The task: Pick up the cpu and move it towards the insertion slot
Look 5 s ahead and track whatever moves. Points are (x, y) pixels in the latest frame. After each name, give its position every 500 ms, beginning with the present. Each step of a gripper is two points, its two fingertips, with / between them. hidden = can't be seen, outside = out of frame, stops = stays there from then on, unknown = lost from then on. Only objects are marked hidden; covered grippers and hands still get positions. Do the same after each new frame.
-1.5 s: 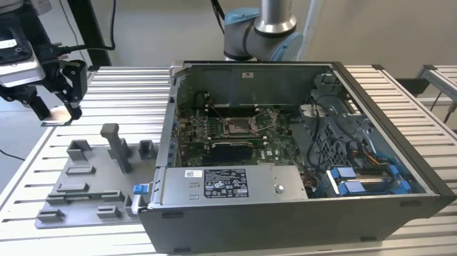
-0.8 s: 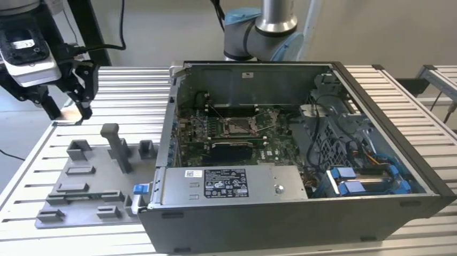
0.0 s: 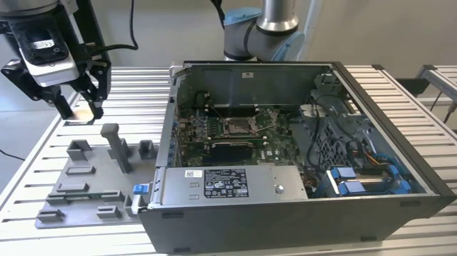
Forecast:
square metallic CPU: (83, 115) (89, 115) (94, 115) (100, 114) (106, 114) (115, 113) (123, 113) (132, 113) (141, 113) (150, 112) (160, 112)
gripper: (84, 116)/(84, 116) (91, 116)/(91, 116) (98, 116)/(98, 116) (104, 116)/(104, 116) (110, 116)/(110, 116) (117, 116)/(117, 116) (125, 116)/(125, 116) (134, 116)/(134, 116) (143, 116)/(143, 116) (152, 116)/(152, 116) (161, 116)/(161, 116)

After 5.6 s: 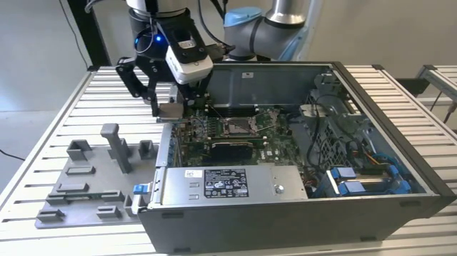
square metallic CPU: (171, 112) (179, 111) (188, 111) (197, 111) (207, 111) (217, 110) (227, 110) (238, 110) (250, 110) stops
gripper: (172, 116)/(172, 116) (180, 116)/(180, 116) (188, 116)/(188, 116) (197, 116)/(197, 116) (208, 116)/(208, 116) (218, 116)/(218, 116) (227, 116)/(227, 116) (239, 116)/(239, 116) (248, 116)/(248, 116) stops

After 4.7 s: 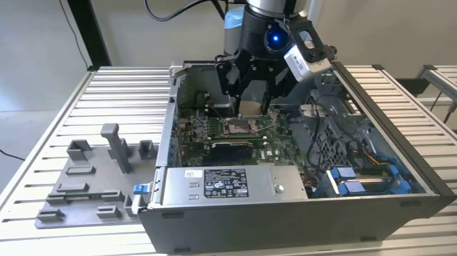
square metallic CPU: (251, 110) (251, 108) (250, 106) (248, 102) (247, 100) (245, 96) (244, 92) (243, 89) (244, 86) (244, 84) (245, 81)
gripper: (249, 116)/(249, 116) (249, 115)/(249, 115) (249, 112)/(249, 112) (248, 108)/(248, 108) (247, 104)/(247, 104) (245, 101)/(245, 101) (244, 97)/(244, 97) (243, 93)/(243, 93) (244, 91)/(244, 91) (243, 86)/(243, 86) (244, 85)/(244, 85)

